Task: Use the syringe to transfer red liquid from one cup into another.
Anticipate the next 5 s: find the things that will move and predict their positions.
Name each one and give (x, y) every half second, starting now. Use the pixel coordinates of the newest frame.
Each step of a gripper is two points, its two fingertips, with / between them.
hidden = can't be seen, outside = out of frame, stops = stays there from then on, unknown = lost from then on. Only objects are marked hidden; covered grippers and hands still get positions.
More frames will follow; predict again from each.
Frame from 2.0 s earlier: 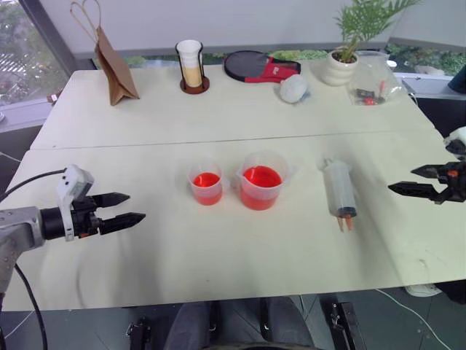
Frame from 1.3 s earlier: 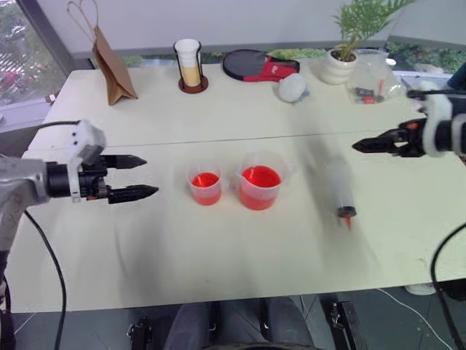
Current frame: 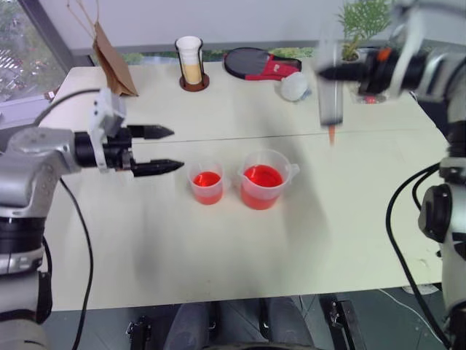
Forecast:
clear syringe with orange tip: (330, 80) (301, 85) (272, 122) (262, 139) (263, 142) (265, 141) (267, 133) (271, 113) (247, 66) (229, 84) (211, 103)
left gripper: (175, 133)/(185, 164) (200, 96)/(208, 129) (234, 74)/(241, 111) (256, 79)/(261, 110) (267, 93)/(269, 107) (272, 93)/(274, 101) (273, 80)/(275, 88) (202, 82)/(206, 98) (168, 87)/(174, 101) (176, 76)/(182, 92) (184, 64)/(190, 82)
right gripper: (317, 73)/(336, 67) (286, 73)/(310, 59) (258, 116)/(278, 104) (247, 136)/(266, 125) (249, 139)/(267, 129) (250, 139)/(269, 129) (252, 136)/(271, 126) (254, 120)/(277, 109) (233, 50)/(265, 36) (215, 76)/(243, 64) (197, 103)/(221, 91)

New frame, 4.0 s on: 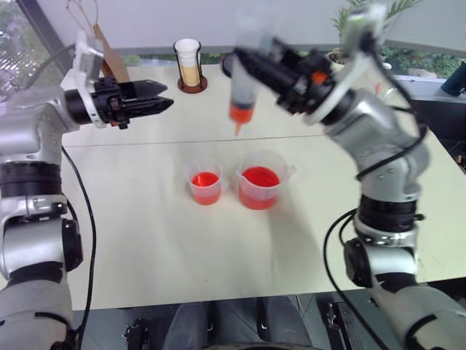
clear syringe with orange tip: (247, 66) (229, 84) (211, 103) (196, 117) (199, 120) (200, 123) (201, 127) (203, 129) (201, 93) (363, 51) (340, 163)
left gripper: (168, 87)/(174, 101) (176, 76)/(182, 92) (184, 64)/(190, 82) (189, 56)/(194, 76) (197, 62)/(200, 74) (201, 68)/(202, 75) (199, 77)/(200, 84) (199, 80)/(200, 88) (135, 80)/(141, 91) (203, 133)/(208, 157) (222, 169)/(225, 194)
right gripper: (233, 50)/(265, 36) (215, 76)/(243, 64) (197, 103)/(221, 91) (182, 125)/(202, 112) (185, 127)/(205, 114) (186, 130)/(205, 116) (187, 129)/(206, 115) (188, 127)/(207, 112) (183, 93)/(209, 77) (360, 25)/(380, 16) (329, 148)/(345, 138)

